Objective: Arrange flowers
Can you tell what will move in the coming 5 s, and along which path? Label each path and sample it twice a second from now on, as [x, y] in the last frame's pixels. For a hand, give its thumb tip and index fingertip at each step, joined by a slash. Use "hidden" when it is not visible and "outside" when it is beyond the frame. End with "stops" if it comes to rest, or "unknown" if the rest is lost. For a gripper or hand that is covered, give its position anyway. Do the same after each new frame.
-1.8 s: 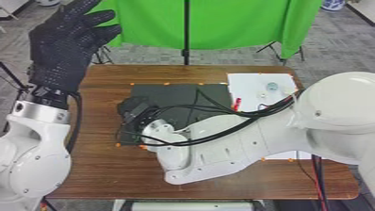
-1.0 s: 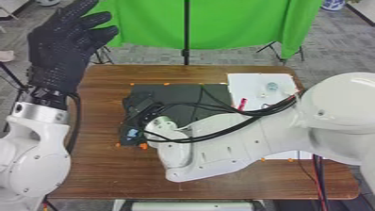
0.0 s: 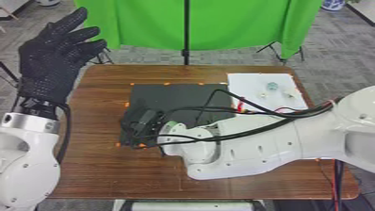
left robot hand: [105, 43]/[98, 30] [110, 42]/[103, 29] [114, 40]/[108, 28] [114, 42]/[109, 29] [112, 46]/[106, 33] [99, 51]/[93, 39] [80, 74]/[73, 62] [80, 82]/[73, 70] [81, 84]/[74, 72] [84, 84]/[76, 72] [84, 84]/[77, 73]
right robot hand: [130, 132]/[124, 124] [131, 134]/[126, 123] [131, 135]/[128, 122] [132, 137]/[129, 123] [132, 138]/[129, 124] [136, 137]/[131, 121] [172, 107]/[174, 91] [215, 93]/[220, 81] [250, 98]/[256, 88] [268, 113]/[275, 104] [276, 118]/[275, 112]

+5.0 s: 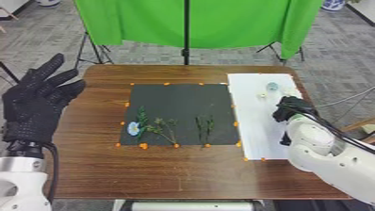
left robot hand: [84, 84]/[77, 73] [86, 85]/[79, 73] [86, 85]/[79, 74] [88, 80]/[81, 69] [94, 70]/[87, 59] [101, 59]/[94, 46] [106, 54]/[99, 40] [108, 53]/[102, 39] [111, 52]/[105, 39] [109, 57]/[103, 44] [109, 60]/[101, 48]
right robot hand: [276, 118]/[275, 112] [275, 116]/[274, 110] [271, 110]/[271, 103] [230, 93]/[230, 86] [180, 91]/[178, 83] [158, 95]/[156, 86] [155, 97]/[152, 88] [153, 98]/[150, 89] [151, 99]/[148, 91] [158, 110]/[154, 103] [159, 112]/[156, 104]

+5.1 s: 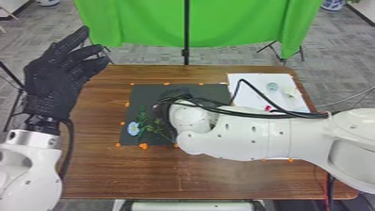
pink flower: [157, 106] [149, 107] stops
left robot hand: [108, 60]/[101, 48] [109, 56]/[103, 43] [107, 60]/[101, 47] [97, 77]/[91, 66] [84, 90]/[77, 78] [90, 89]/[82, 77] [90, 89]/[83, 77] [91, 89]/[84, 78] [92, 90]/[85, 78] [92, 89]/[85, 78] [93, 87]/[87, 75]
right robot hand: [159, 111]/[156, 103] [154, 111]/[151, 102] [153, 112]/[151, 102] [161, 105]/[162, 94] [213, 90]/[219, 81] [262, 86]/[267, 79] [281, 99]/[282, 93] [292, 111]/[291, 105] [293, 118]/[290, 112] [275, 114]/[273, 108] [226, 104]/[225, 96]

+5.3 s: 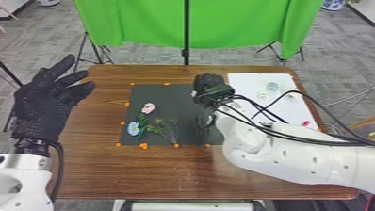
pale blue flower: [196, 94] hidden hidden hidden hidden hidden [151, 120] stops
left robot hand: [94, 85]/[87, 73] [91, 75]/[83, 63] [92, 71]/[85, 59] [94, 70]/[87, 57] [98, 68]/[91, 56] [93, 70]/[87, 58] [85, 85]/[78, 73] [86, 87]/[79, 75] [87, 89]/[80, 77] [89, 87]/[82, 76] [91, 84]/[84, 73]
right robot hand: [197, 98]/[196, 90] [152, 108]/[149, 98] [151, 117]/[146, 108] [151, 118]/[146, 110] [151, 118]/[146, 109] [150, 120]/[145, 108] [168, 93]/[171, 76] [210, 96]/[214, 82] [253, 100]/[258, 88] [258, 103]/[260, 95] [252, 101]/[251, 94]

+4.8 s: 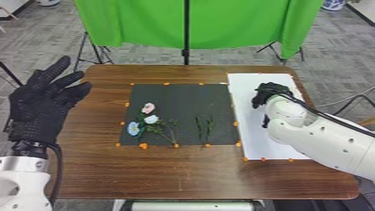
left robot hand: [90, 86]/[83, 74] [91, 83]/[84, 71] [92, 80]/[85, 68] [94, 77]/[87, 65] [97, 75]/[90, 62] [100, 72]/[93, 59] [102, 71]/[95, 58] [102, 71]/[95, 59] [102, 73]/[95, 60] [102, 75]/[95, 63] [98, 80]/[91, 67]
right robot hand: [255, 105]/[255, 99] [248, 93]/[246, 86] [240, 81]/[238, 74] [229, 75]/[226, 67] [203, 93]/[199, 85] [177, 111]/[173, 103] [166, 119]/[162, 111] [165, 122]/[160, 113] [165, 121]/[161, 111] [165, 120]/[161, 108] [183, 114]/[181, 101]

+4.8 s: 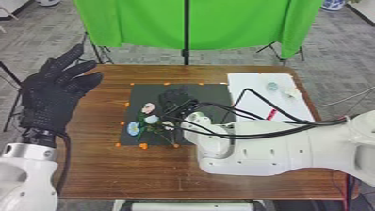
cream flower: [289, 92] hidden hidden [289, 92] hidden hidden [257, 86] [209, 88] [194, 99] [190, 108] [190, 108]
left robot hand: [101, 76]/[95, 64] [93, 84]/[86, 73] [85, 93]/[78, 81] [84, 95]/[77, 84] [87, 93]/[80, 82] [88, 93]/[81, 81] [88, 92]/[80, 81] [88, 91]/[81, 80] [90, 90]/[83, 78] stops
right robot hand: [165, 119]/[162, 106] [210, 106]/[211, 95] [255, 94]/[260, 83] [285, 94]/[287, 86] [290, 99]/[288, 94] [286, 103]/[284, 98] [265, 93]/[264, 85] [213, 92]/[212, 83] [197, 103]/[195, 94] [193, 112]/[191, 103] [193, 112]/[191, 102]

